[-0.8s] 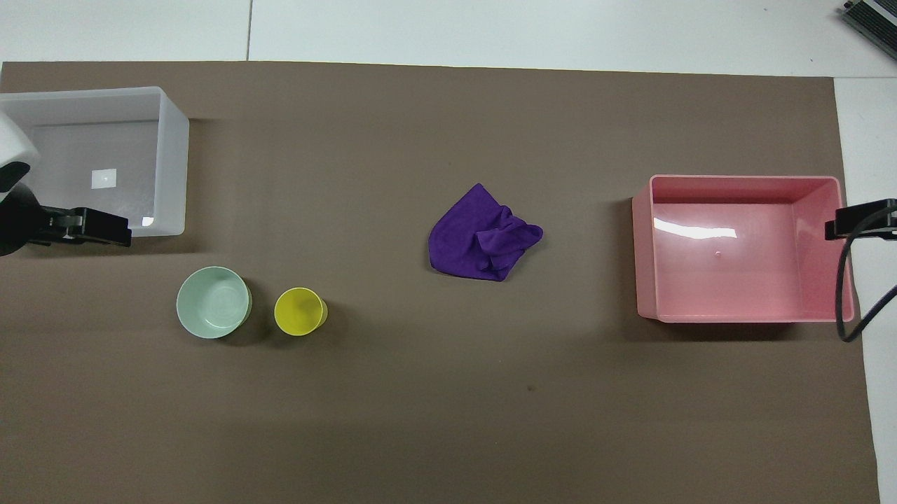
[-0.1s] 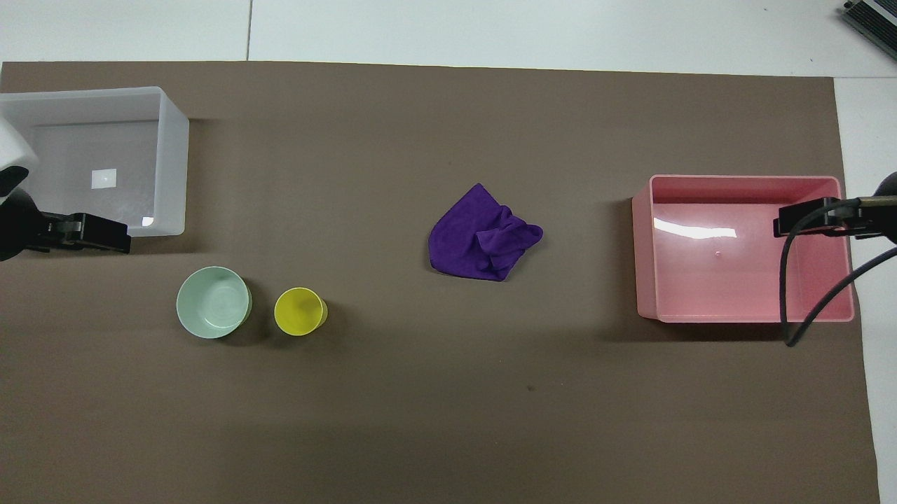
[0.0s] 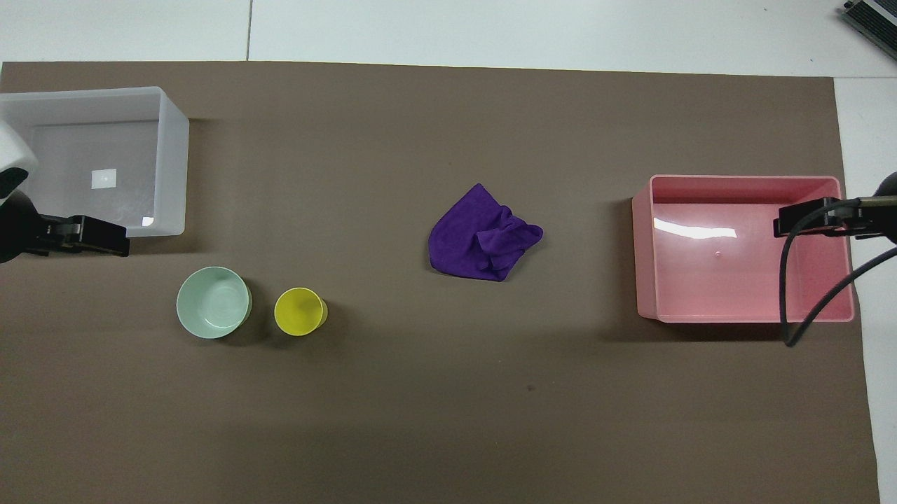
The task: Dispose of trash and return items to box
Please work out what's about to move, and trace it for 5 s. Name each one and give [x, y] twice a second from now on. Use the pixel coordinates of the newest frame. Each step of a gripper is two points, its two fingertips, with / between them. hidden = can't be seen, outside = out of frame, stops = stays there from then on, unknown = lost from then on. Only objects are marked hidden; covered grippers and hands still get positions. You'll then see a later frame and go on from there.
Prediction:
mint green bowl: [213, 302] [213, 302] [213, 302] [213, 302] [186, 291] [81, 233] [77, 157] [104, 151] stops
purple cloth: [482, 237] [482, 237] [482, 237] [482, 237] [482, 237] [483, 235] [553, 235] [658, 208] [743, 231] [743, 254] [732, 258]
robot's left gripper: [120, 246]/[45, 246] [131, 281]/[66, 285] [187, 308]/[135, 312] [202, 313]/[174, 316] [158, 294]/[156, 294] [42, 241]/[40, 242] [46, 159]/[45, 160] [77, 161]/[62, 166] [70, 142]/[16, 156] [159, 230]/[99, 239] [302, 303]/[250, 304]
robot's right gripper: [859, 229]/[780, 228] [816, 225]/[741, 224] [611, 191]/[553, 190] [532, 209]/[480, 214] [523, 218]/[475, 225] [517, 234]/[499, 236] [565, 215]/[559, 215] [696, 185]/[688, 183] [798, 215]/[790, 214] [774, 244]/[768, 243] [771, 240]/[735, 234]

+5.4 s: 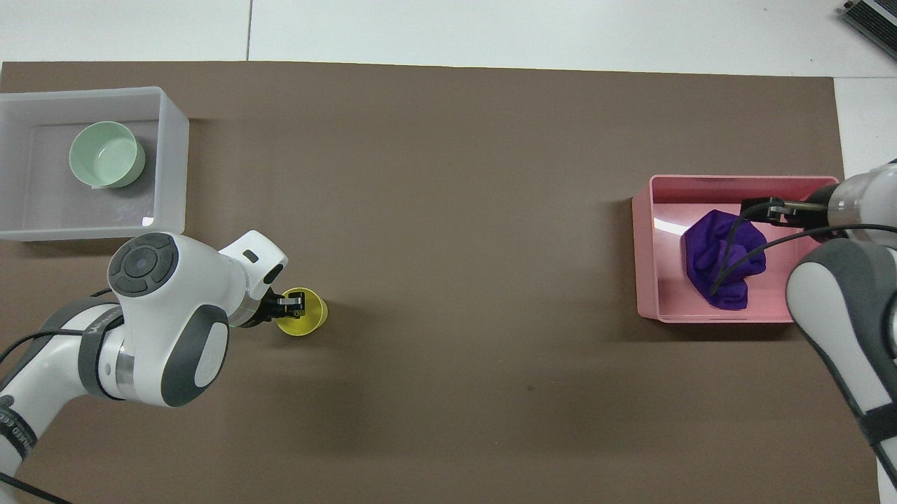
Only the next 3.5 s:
yellow cup: [300, 311] [271, 285] [208, 247] [67, 150] [85, 153] [97, 159] stops
robot's left gripper: [296, 310]/[268, 313] [257, 292]/[255, 292] [97, 208]/[95, 208] [33, 156]/[31, 157] [75, 166]/[73, 167] [65, 138]/[26, 150] [71, 169]/[2, 181] [143, 212]/[72, 220]
robot's right gripper: [808, 223]/[747, 214] [889, 235]/[813, 222] outside/[826, 242] outside/[840, 238] outside/[834, 240] outside/[822, 242] stops

